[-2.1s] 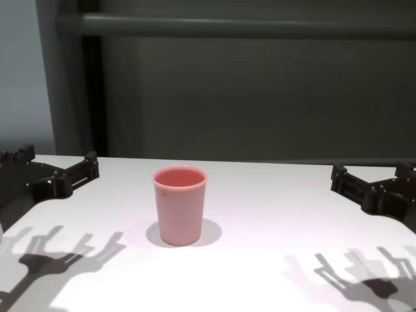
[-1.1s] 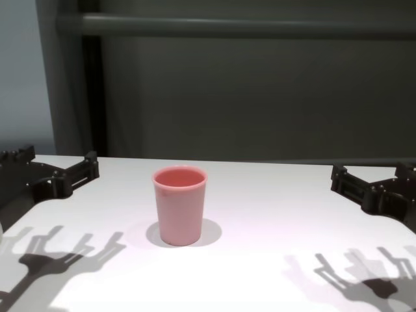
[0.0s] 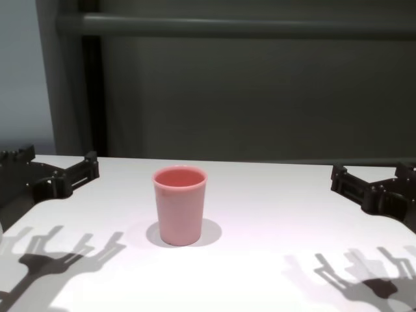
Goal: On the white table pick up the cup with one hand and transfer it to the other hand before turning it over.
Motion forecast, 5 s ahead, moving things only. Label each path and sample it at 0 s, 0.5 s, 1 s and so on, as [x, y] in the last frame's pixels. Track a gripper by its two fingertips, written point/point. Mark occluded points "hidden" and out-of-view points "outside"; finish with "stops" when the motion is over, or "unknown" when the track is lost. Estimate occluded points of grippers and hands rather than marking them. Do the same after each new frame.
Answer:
robot's left gripper: [28, 146]/[87, 151] [28, 146]/[87, 151] [28, 146]/[87, 151] [28, 146]/[87, 151] [29, 143]/[88, 150] [44, 123]/[100, 141] [78, 104]/[124, 139] [112, 108]/[144, 156] [140, 130]/[158, 186] [158, 148]/[164, 207] [177, 157]/[175, 216]

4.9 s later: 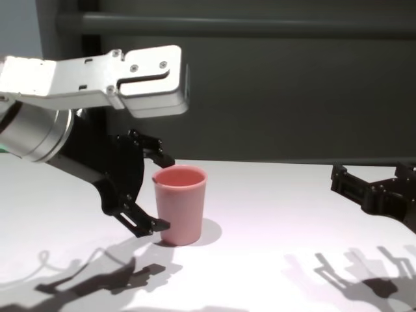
pink plastic cup: [180, 204] [180, 204] [180, 204] [180, 204] [180, 204] [180, 204] [177, 201] [186, 170] [200, 144] [213, 118] [224, 85]
robot's left gripper: [175, 156]/[173, 215] [192, 159]/[185, 217] [196, 163]/[186, 220] [195, 175]/[181, 230] [193, 189]/[178, 240] [192, 196]/[180, 235] [188, 202]/[183, 220] [195, 189]/[194, 195] [215, 158]/[216, 162] [227, 127]/[228, 130] [235, 89]/[238, 91]

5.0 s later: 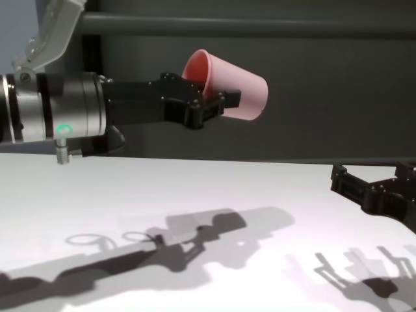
pink plastic cup: [224, 87] [226, 69] [242, 58] [262, 40] [280, 39] [300, 41] [307, 42] stops
robot's left gripper: [235, 93]/[237, 95] [240, 66]/[242, 68] [253, 50]/[256, 51] [271, 32]/[274, 33] [289, 21]/[292, 21] [311, 26]/[314, 26] [318, 31]/[321, 32] stops
robot's right gripper: [339, 168]/[400, 165] [339, 168]/[400, 165] [339, 168]/[400, 165] [339, 168]/[400, 165] [339, 168]/[400, 165] [339, 168]/[400, 165] [339, 168]/[400, 165] [339, 168]/[400, 165] [340, 166]/[401, 164] [349, 149]/[407, 157] [369, 107]/[408, 141]

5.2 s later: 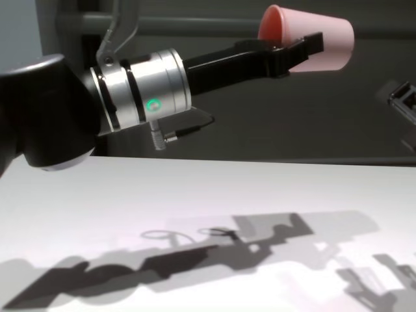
robot's right gripper: [378, 91]/[406, 134] [392, 69]/[396, 124] [402, 46]/[389, 106] [394, 11]/[373, 74] outside/[363, 50] outside/[355, 52] [368, 8]/[342, 67] [360, 13]/[335, 70] [354, 9]/[328, 67] [353, 5]/[325, 64] [350, 7]/[322, 65]

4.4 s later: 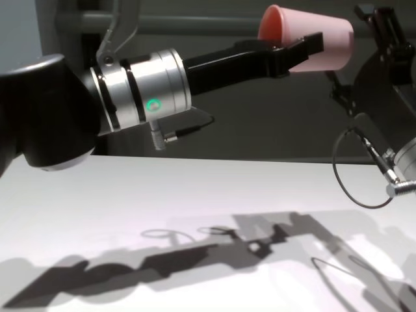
robot's right gripper: [353, 6]/[326, 64] [351, 7]/[323, 65] [346, 11]/[318, 68] [339, 10]/[311, 68] [334, 8]/[307, 65] [332, 8]/[304, 65] [328, 9]/[301, 65] [328, 8]/[301, 65] [328, 9]/[301, 65] [325, 13]/[302, 61] [324, 16]/[303, 58]

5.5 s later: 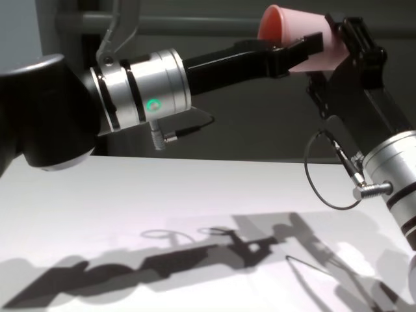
robot's left gripper: [316, 30]/[319, 31] [315, 30]/[322, 30] [312, 28]/[332, 30] [298, 27]/[331, 30] [280, 28]/[319, 33] [251, 35]/[292, 40] [195, 51]/[239, 55] [137, 78]/[185, 79] [95, 99]/[146, 96] [77, 116]/[129, 111] [68, 125]/[121, 119]

